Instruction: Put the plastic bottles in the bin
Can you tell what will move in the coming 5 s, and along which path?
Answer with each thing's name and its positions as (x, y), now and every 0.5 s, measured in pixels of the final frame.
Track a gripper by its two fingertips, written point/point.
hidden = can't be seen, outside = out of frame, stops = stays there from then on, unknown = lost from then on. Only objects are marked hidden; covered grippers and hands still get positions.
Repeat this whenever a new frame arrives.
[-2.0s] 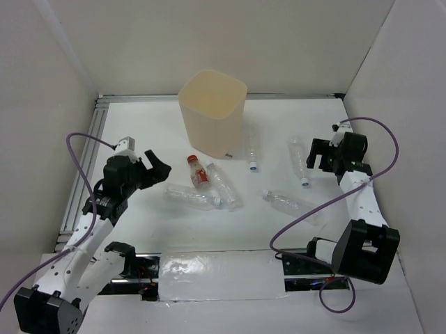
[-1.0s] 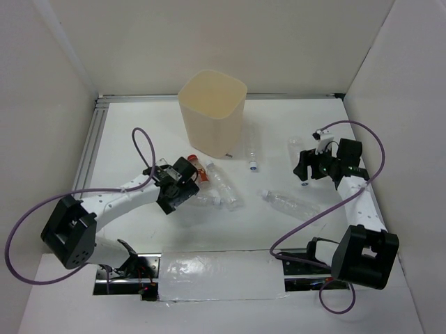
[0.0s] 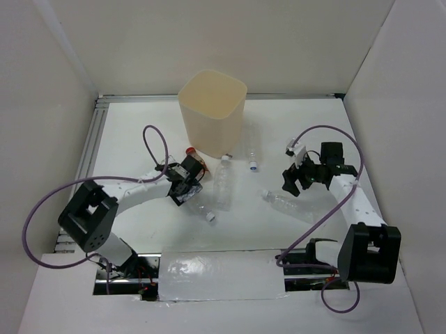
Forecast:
clear plastic bottle: (192, 203) (205, 131) hidden hidden hidden hidden hidden hidden hidden hidden hidden
small red-capped bottle: (199, 164) (199, 166) (199, 166) (199, 166) (199, 166) (199, 166) (199, 166) (199, 166) (198, 168) (193, 187) (194, 189)
clear bottle with blue cap: (292, 205) (292, 205) (292, 205) (291, 202) (276, 170) (235, 79) (213, 83) (222, 102) stops
robot's left gripper: (185, 200)/(197, 190) (197, 131)/(214, 127) (195, 67)/(216, 62) (193, 74)/(219, 72) (172, 154)/(197, 153) (168, 172)/(191, 168) (174, 172)/(196, 166) (187, 169)/(206, 164) (189, 172)/(203, 167) (191, 167)/(191, 167) (185, 152)/(207, 147)
robot's right gripper: (283, 188)/(294, 173) (282, 202)/(288, 183) (281, 209)/(288, 190) (283, 210)/(289, 195) (275, 172)/(280, 160) (225, 81)/(232, 67) (197, 88)/(209, 73) (249, 97)/(264, 84) (281, 131)/(298, 122) (298, 139)/(304, 137) (295, 150)/(311, 144)

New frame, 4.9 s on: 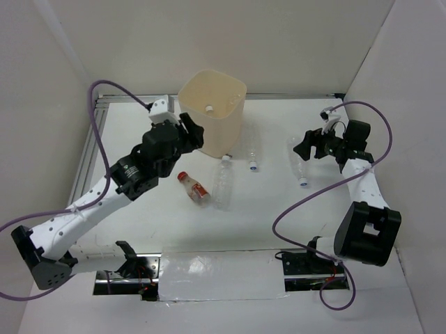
small red-capped bottle: (194, 189) (194, 189) (198, 189) (198, 190) (202, 105) hidden (210, 111) stops
clear bottle with white cap: (222, 183) (222, 183) (250, 176) (253, 173) stops
clear bottle with blue cap: (298, 161) (298, 161) (298, 161) (298, 161) (298, 161) (298, 161) (298, 161) (304, 151) (248, 78) (219, 82) (215, 103)
robot's left gripper: (187, 132)/(203, 128) (186, 185)/(207, 177) (193, 193)/(214, 185) (191, 201)/(206, 195) (211, 128)/(229, 126) (202, 86)/(222, 80) (215, 100)/(240, 101) (219, 188)/(241, 191) (218, 202)/(239, 201) (198, 200)/(218, 196) (189, 198)/(210, 193)
robot's right gripper: (295, 148)/(310, 142) (295, 153)/(311, 147) (295, 159)/(311, 153) (295, 161)/(311, 155) (295, 162)/(303, 157) (301, 159)/(319, 153) (291, 161)/(308, 158) (297, 152)/(304, 150) (242, 61)/(249, 50) (199, 82)/(210, 68) (248, 83)/(252, 77)

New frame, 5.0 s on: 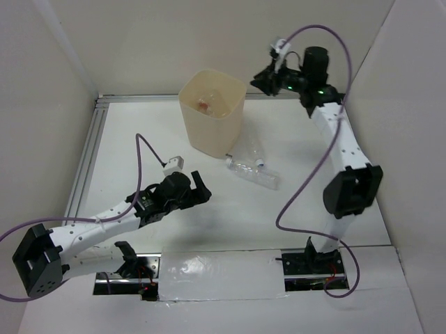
clear bottle with white cap: (253, 173) (253, 173) (253, 173) (253, 173) (253, 173) (253, 173) (253, 173) (253, 173) (251, 171) (246, 155) (228, 98)
clear bottle with blue cap: (254, 143) (254, 143) (256, 142) (272, 119) (250, 83) (210, 89) (208, 95) stops
robot's right gripper: (249, 83)/(252, 78) (250, 139)/(263, 126) (246, 146)/(262, 139) (266, 136)/(275, 134) (240, 75)/(249, 66) (204, 93)/(216, 81) (254, 100)/(264, 81) (249, 192)/(253, 172) (250, 184)/(256, 166) (253, 178)/(255, 166) (237, 104)/(242, 88)

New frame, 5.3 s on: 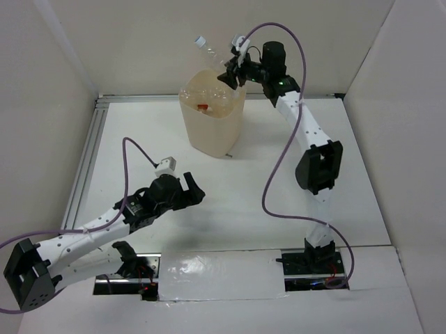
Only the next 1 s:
clear bottle with white cap: (218, 63) (215, 70) (212, 84)
robot's right gripper: (217, 77)/(223, 66) (215, 81)/(222, 71) (215, 91)/(225, 75)

